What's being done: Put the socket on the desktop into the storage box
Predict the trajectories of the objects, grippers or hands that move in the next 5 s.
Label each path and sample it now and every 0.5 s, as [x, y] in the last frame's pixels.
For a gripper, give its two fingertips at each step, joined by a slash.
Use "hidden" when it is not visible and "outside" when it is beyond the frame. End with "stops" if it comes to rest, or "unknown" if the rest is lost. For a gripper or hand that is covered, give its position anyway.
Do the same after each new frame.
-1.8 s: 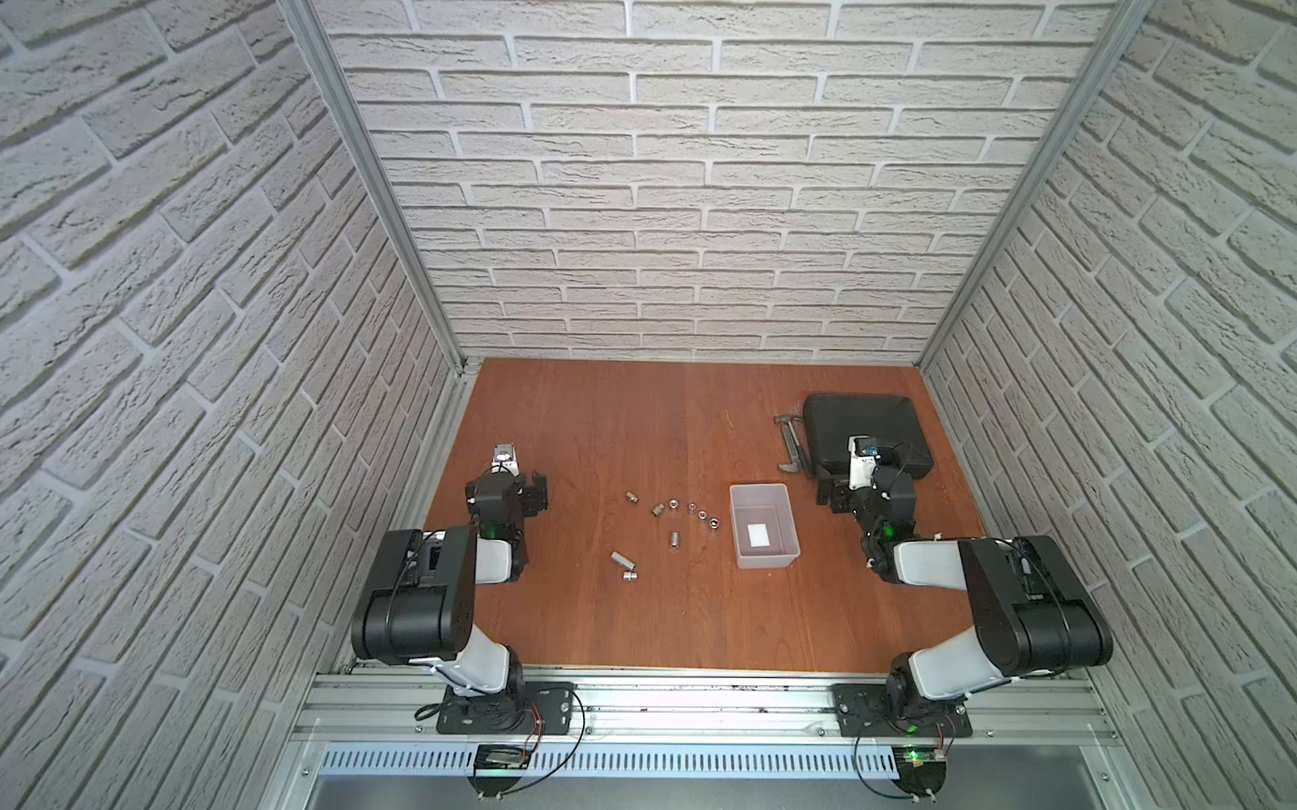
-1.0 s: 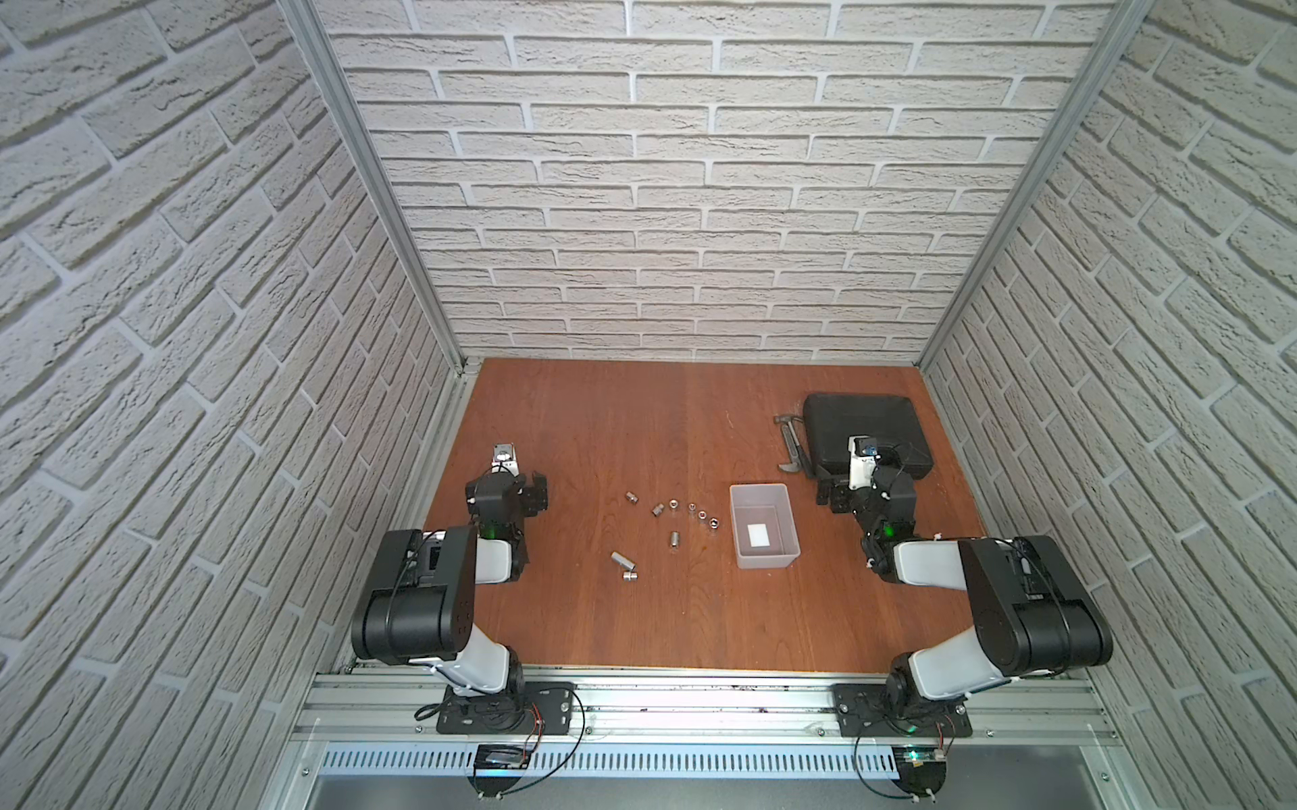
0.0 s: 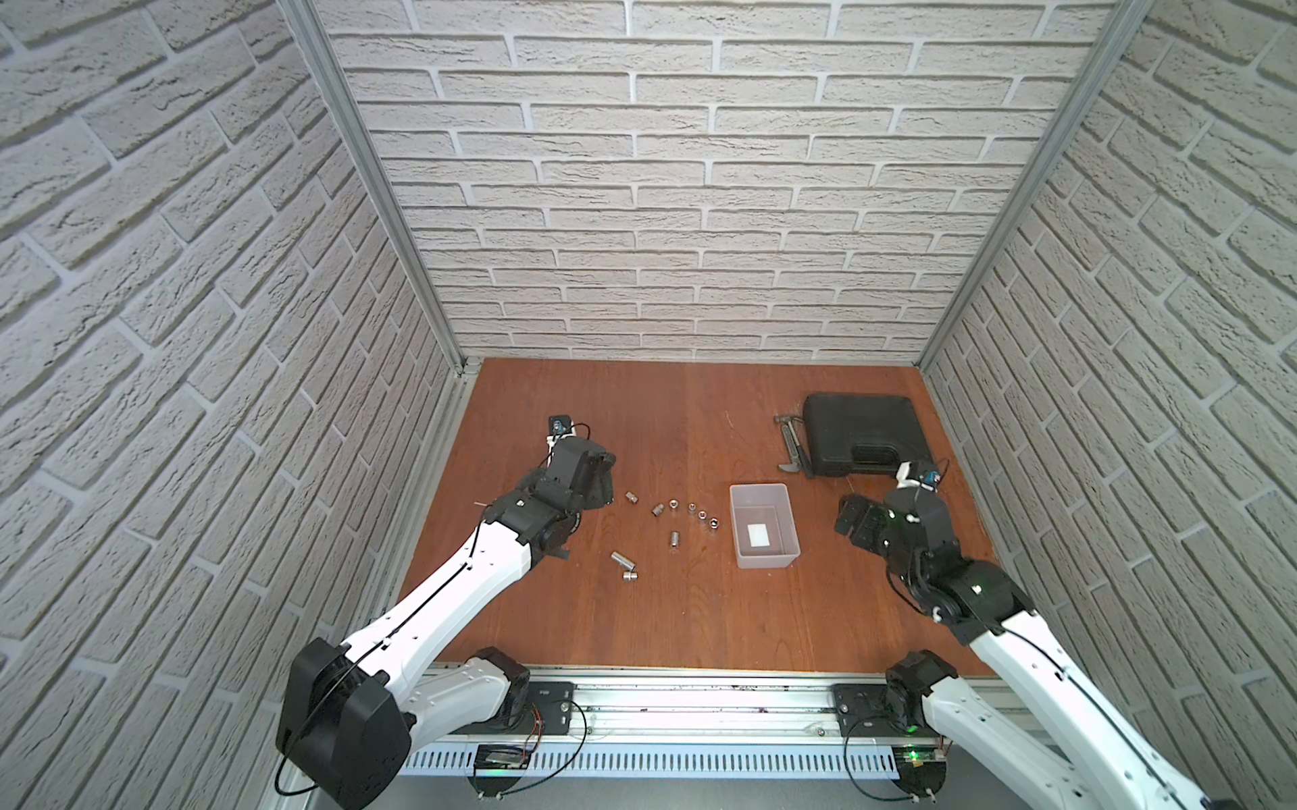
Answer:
robot's left gripper: [552, 476]/[598, 470] [590, 529]/[623, 523] [663, 511]/[682, 508] [666, 534]/[684, 533] [668, 536]/[683, 535] [669, 542]/[682, 542] [670, 542]/[680, 542] [669, 541]/[679, 541] [691, 508]/[701, 508] [717, 502]/[726, 502] [752, 516]/[761, 518]
robot's right gripper: [839, 497]/[885, 518] [767, 511]/[790, 513] [749, 516]/[770, 517] [757, 505]/[779, 506] [760, 505]/[782, 506] [766, 501]/[788, 503] [770, 502]/[792, 504] [770, 502]/[792, 504] [766, 504]/[788, 507] [796, 502]/[817, 509] [806, 511]/[826, 520]

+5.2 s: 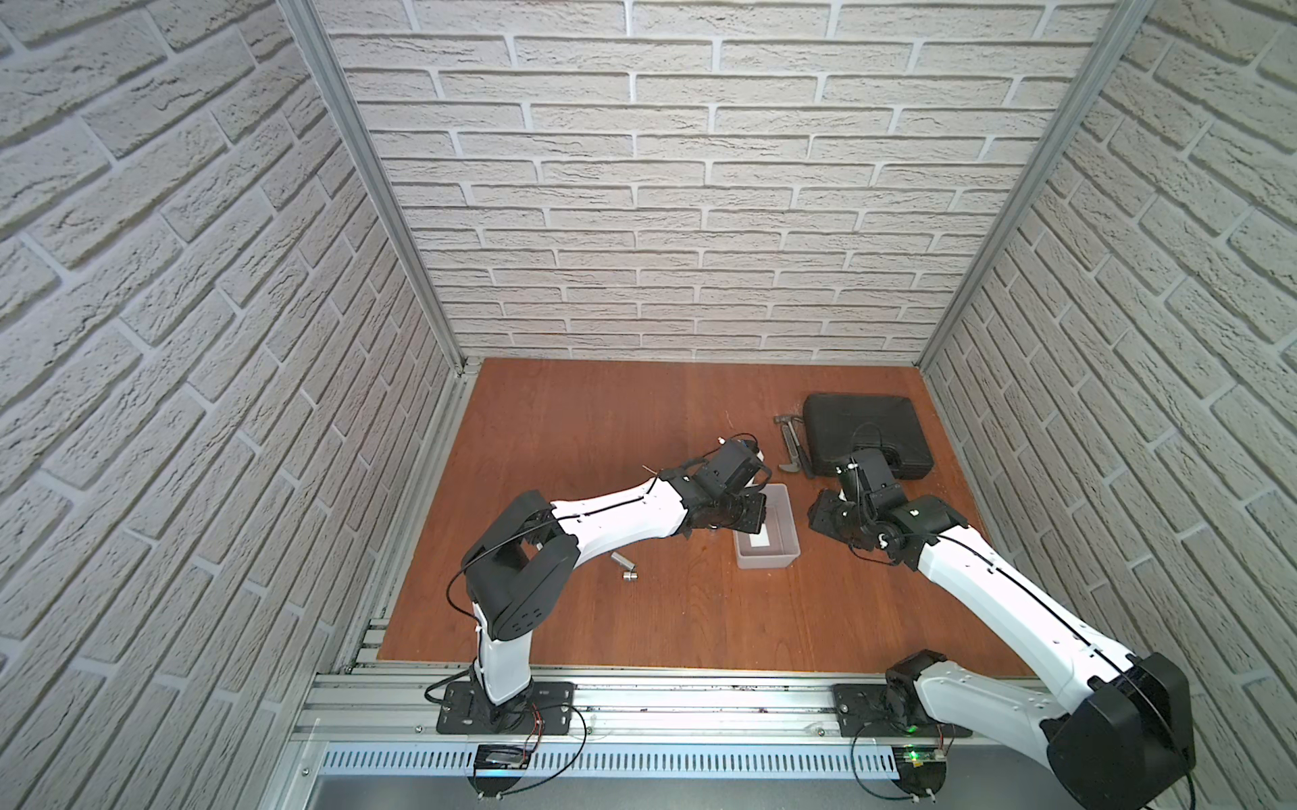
robot's left gripper: [756, 516]/[766, 518] [750, 513]/[773, 518] [671, 486]/[696, 486] [635, 503]/[658, 500] [633, 507]/[655, 504] stops
robot's right gripper: [808, 511]/[828, 520] [803, 513]/[824, 524] [750, 509]/[771, 514] [696, 509]/[719, 509] [693, 517]/[715, 515] [692, 520]/[714, 518] [693, 524]/[715, 522] stops

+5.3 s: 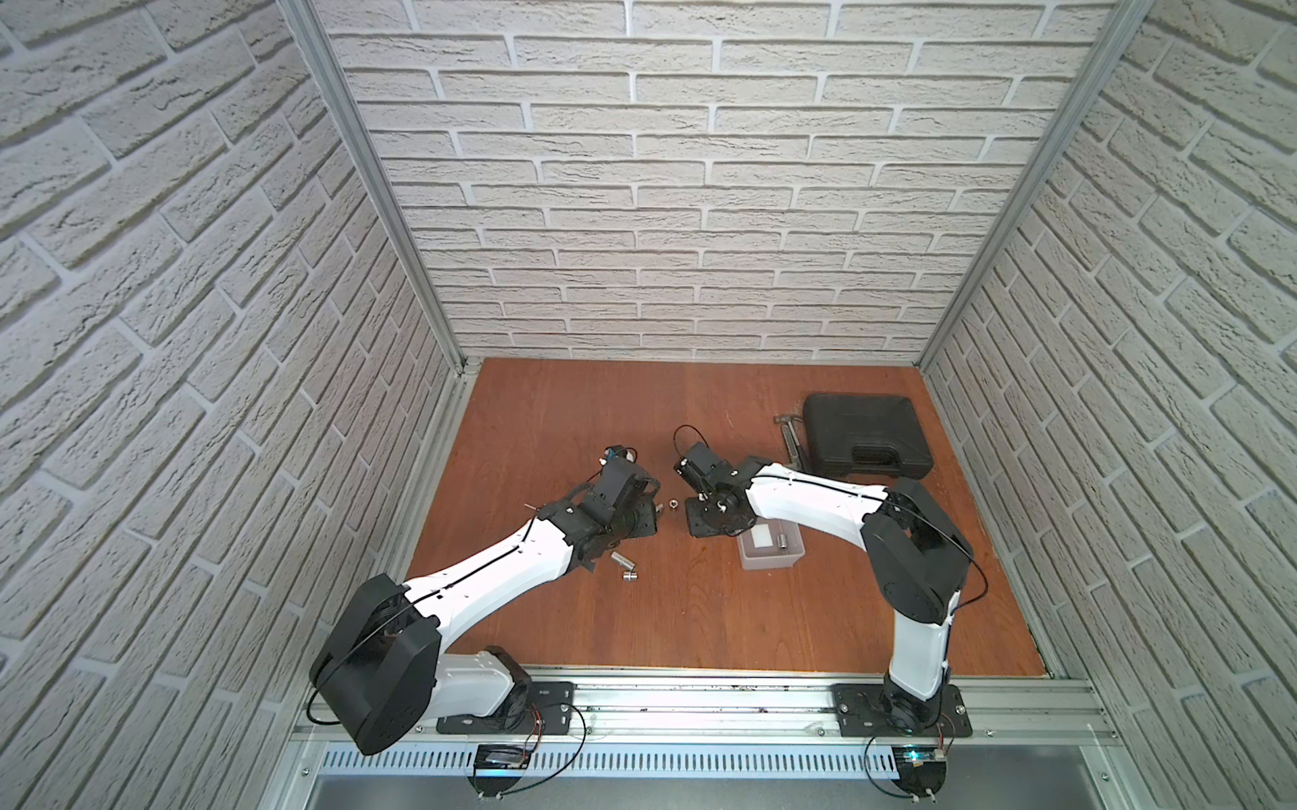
robot's left gripper: [634, 513]/[654, 509] [650, 506]/[668, 503] [661, 502]/[677, 497] [661, 508]/[677, 503] [670, 511]/[686, 508] stops
robot's right gripper: [697, 525]/[706, 525] [674, 517]/[681, 517] [680, 510]/[686, 511] [724, 490]/[731, 492] [773, 498]/[782, 501] [785, 505]/[793, 508] [782, 512]/[791, 515] [778, 514]/[787, 516] stops

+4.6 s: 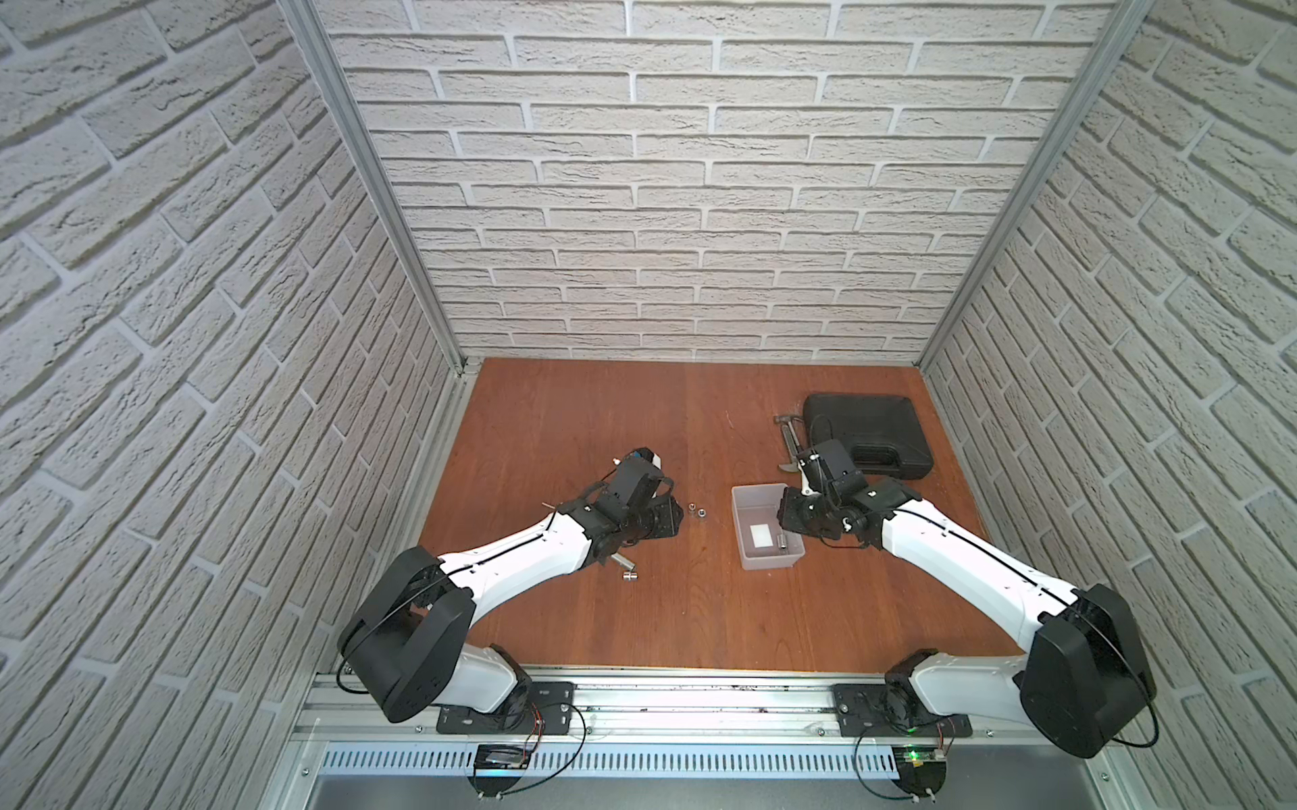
robot's left gripper: [666, 517]/[683, 515] [662, 518]/[681, 516] [624, 498]/[646, 494] [620, 493]/[642, 491] [619, 495]/[641, 493] [621, 500]/[642, 498] [621, 500]/[644, 500] [622, 500]/[642, 500] [624, 501]/[643, 502] [632, 499]/[648, 501] [635, 500]/[650, 501]

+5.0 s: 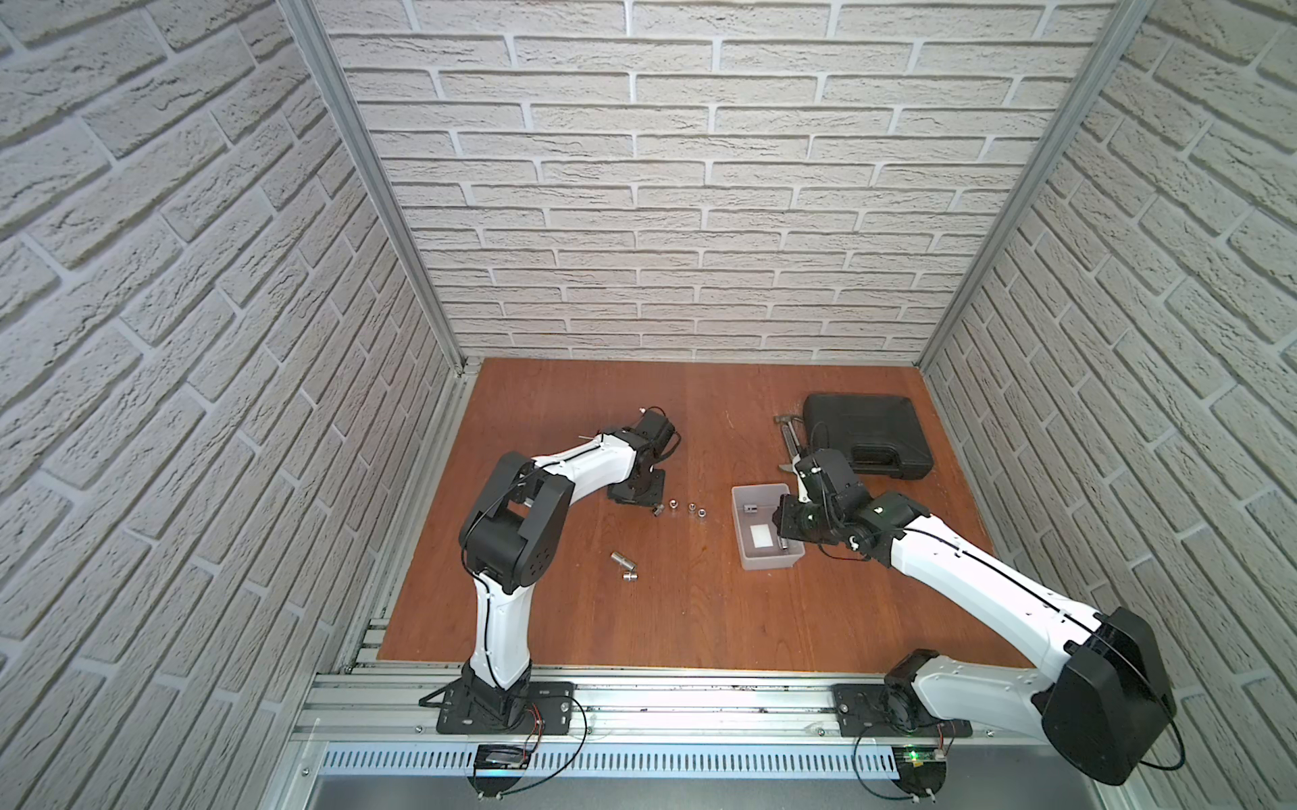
robot's left gripper: [635, 500]/[650, 501] [635, 499]/[647, 500] [636, 499]/[644, 499] [634, 501]/[642, 501] [652, 487]/[660, 486] [708, 499]/[714, 500] [751, 508]/[756, 510] [767, 508]/[775, 511] [770, 512]/[778, 515] [767, 516]/[784, 523] [750, 502]/[768, 511]
robot's right gripper: [770, 518]/[780, 520] [770, 518]/[780, 520] [770, 518]/[780, 520] [773, 518]/[784, 520] [771, 519]/[781, 521] [772, 514]/[782, 516] [795, 508]/[805, 511] [819, 510]/[829, 514] [821, 509]/[831, 514] [822, 510]/[832, 515] [805, 515]/[816, 519]

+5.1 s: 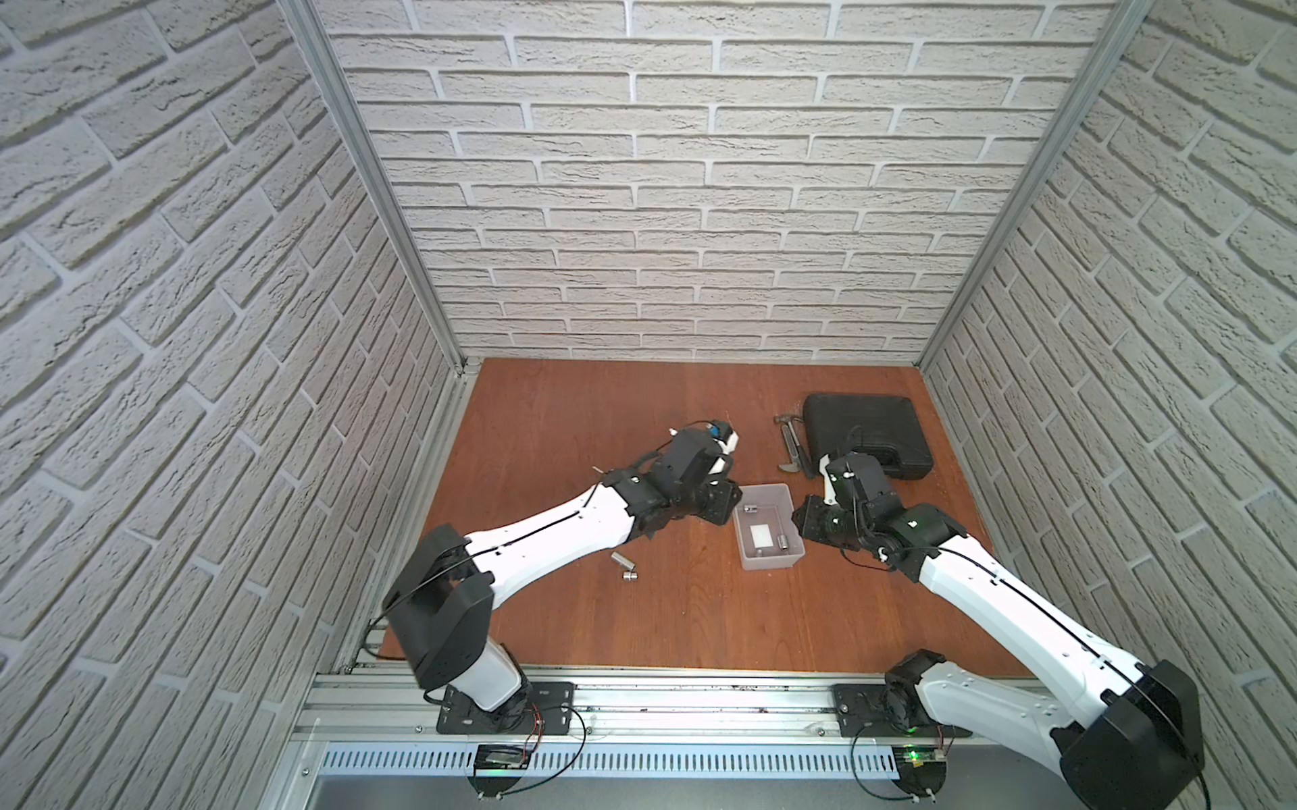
robot's left gripper: [722, 489]/[741, 496] [622, 493]/[643, 492] [616, 511]/[637, 510] stops
robot's right gripper: [790, 516]/[800, 520] [713, 515]/[728, 515] [694, 507]/[711, 506] [696, 506]/[713, 505] [701, 512]/[715, 510] [689, 508]/[704, 506] [692, 518]/[706, 516] stops

